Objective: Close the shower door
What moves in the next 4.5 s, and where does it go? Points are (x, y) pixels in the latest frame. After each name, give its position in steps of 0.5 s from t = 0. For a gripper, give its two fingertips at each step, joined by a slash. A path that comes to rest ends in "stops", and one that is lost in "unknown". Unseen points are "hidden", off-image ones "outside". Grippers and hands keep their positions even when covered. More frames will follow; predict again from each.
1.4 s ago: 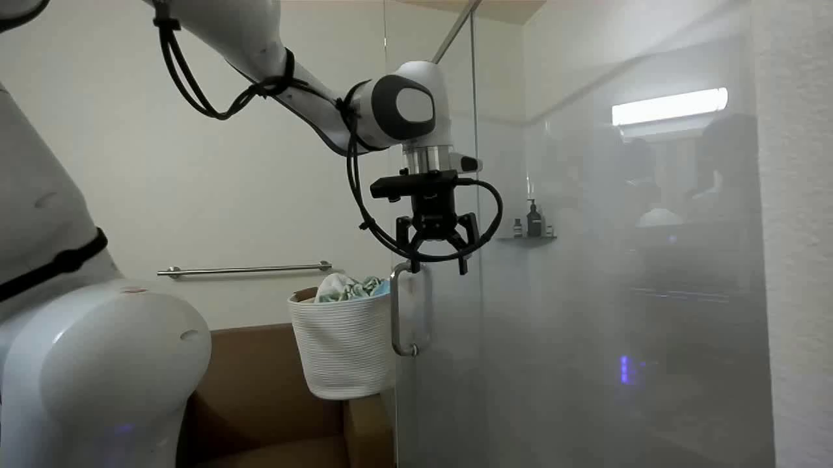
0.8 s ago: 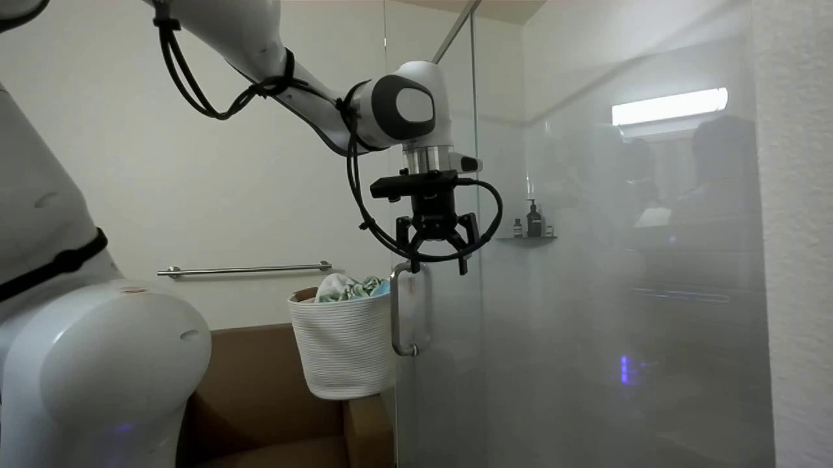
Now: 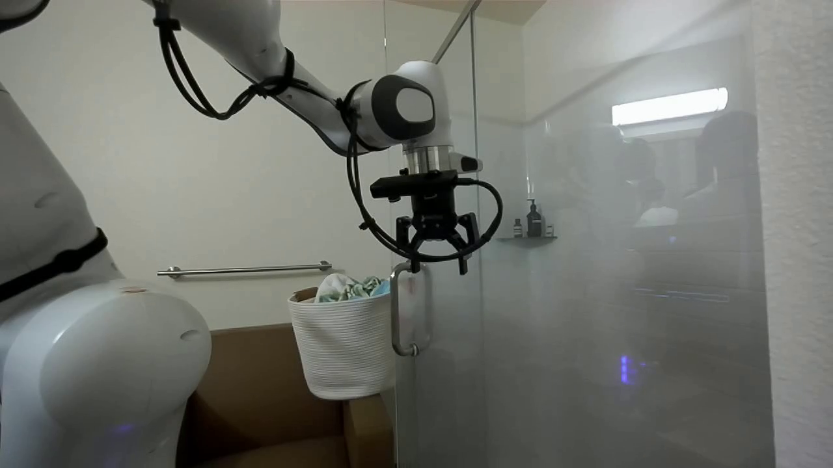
glass shower door: (578, 234) (578, 234) (583, 234) (594, 234) (609, 234) (621, 234) stops
black robot gripper: (415, 273)/(463, 274) (432, 254)/(476, 251) (444, 243)/(485, 239) (448, 236)/(488, 234) (449, 229)/(487, 226) (459, 236)/(496, 232) (457, 265)/(497, 264) (438, 297)/(480, 300) (411, 293)/(454, 297) (396, 279)/(437, 283)

